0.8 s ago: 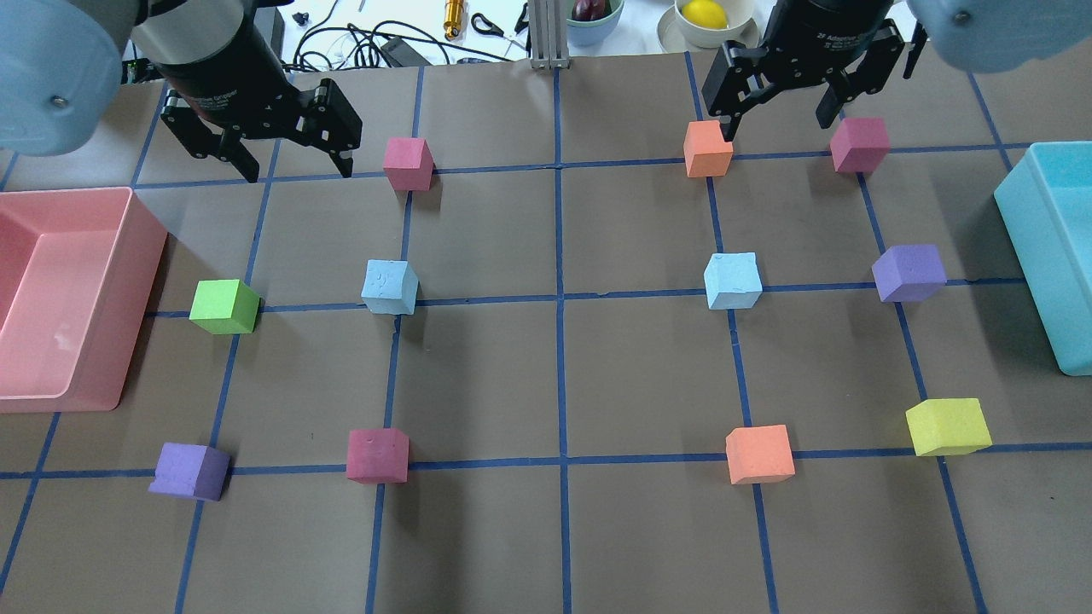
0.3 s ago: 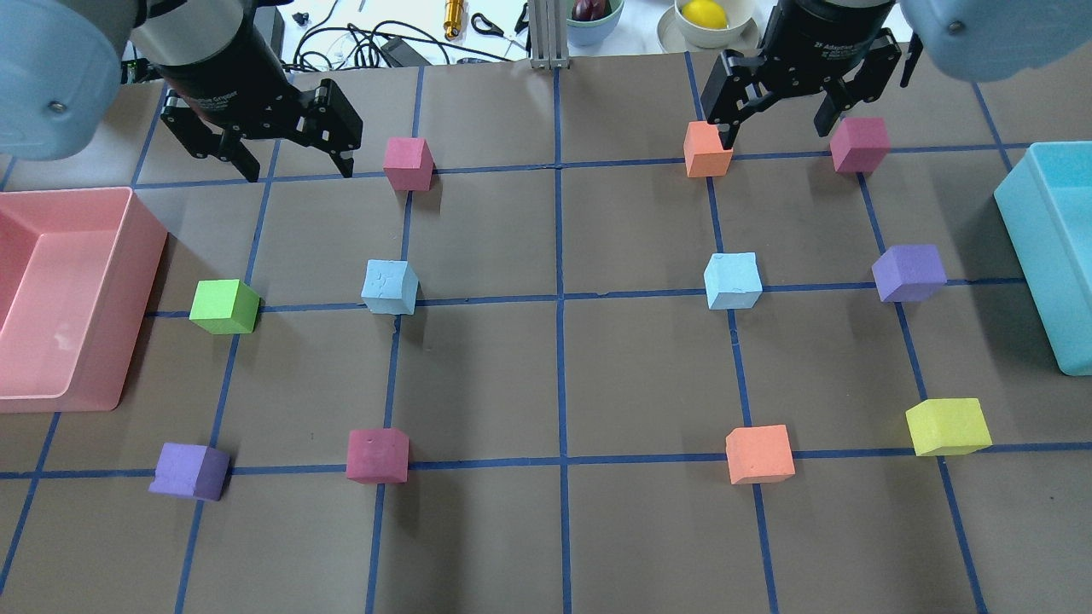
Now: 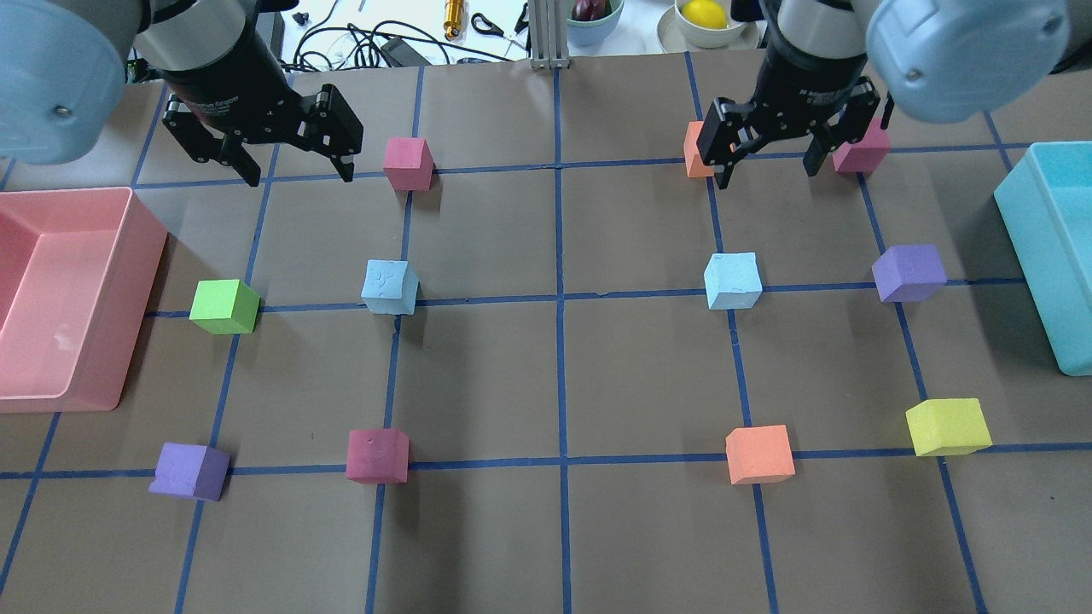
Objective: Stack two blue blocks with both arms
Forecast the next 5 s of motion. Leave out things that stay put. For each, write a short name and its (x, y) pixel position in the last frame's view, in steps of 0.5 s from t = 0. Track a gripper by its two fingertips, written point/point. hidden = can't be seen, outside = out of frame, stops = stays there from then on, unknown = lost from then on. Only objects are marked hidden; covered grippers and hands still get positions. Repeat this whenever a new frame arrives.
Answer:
light blue block: (732, 280) (732, 280) (732, 280) (727, 281) (730, 286) (734, 283) (711, 258) (644, 241) (589, 187) (567, 159) (552, 167)
light blue block: (389, 287) (389, 287) (389, 287) (389, 287) (389, 287) (389, 287) (389, 287) (389, 287) (391, 284) (392, 277) (384, 228)
robot's left gripper: (265, 181)/(349, 176) (268, 190)/(350, 188) (306, 193)/(378, 190) (339, 215)/(403, 211) (357, 233)/(416, 231) (367, 259)/(423, 257) (369, 278)/(426, 277) (371, 287)/(424, 286) (375, 285)/(418, 285) (377, 269)/(405, 270) (371, 227)/(401, 227)
robot's right gripper: (723, 180)/(804, 169) (703, 262)/(767, 254) (697, 268)/(753, 260) (700, 276)/(748, 269) (708, 285)/(743, 280) (711, 284)/(742, 280) (691, 253)/(719, 251) (617, 233)/(644, 232) (563, 178)/(589, 177) (542, 151)/(566, 150) (531, 160)/(568, 159)

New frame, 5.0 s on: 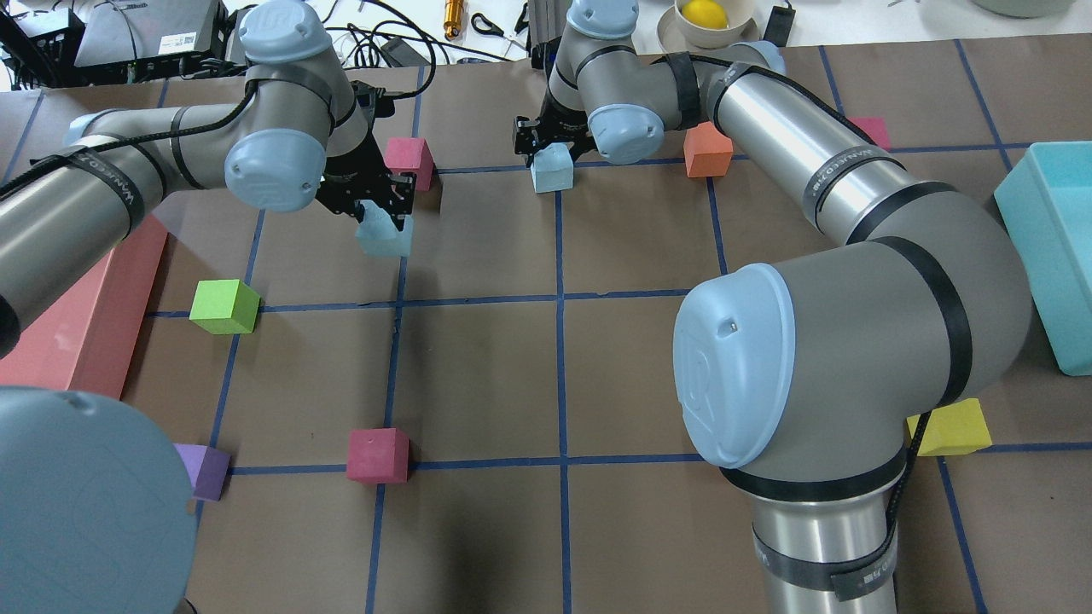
light blue block: (384, 227) (415, 193) (446, 160) (485, 130) (532, 120) (543, 127) (547, 135) stops
robot's left gripper: (371, 226)/(401, 226) (375, 189)/(404, 189) (411, 151)/(441, 148) (472, 127)/(502, 121) (516, 121)/(545, 113) (529, 130)/(557, 123) (532, 140)/(560, 133) (532, 141)/(569, 131) (506, 124)/(564, 110) (396, 90)/(465, 88) (303, 128)/(388, 125)
robot's right gripper: (530, 160)/(569, 159) (523, 141)/(576, 140) (563, 80)/(629, 81) (720, 101)/(805, 94) (742, 157)/(827, 148) (737, 141)/(821, 133) stops

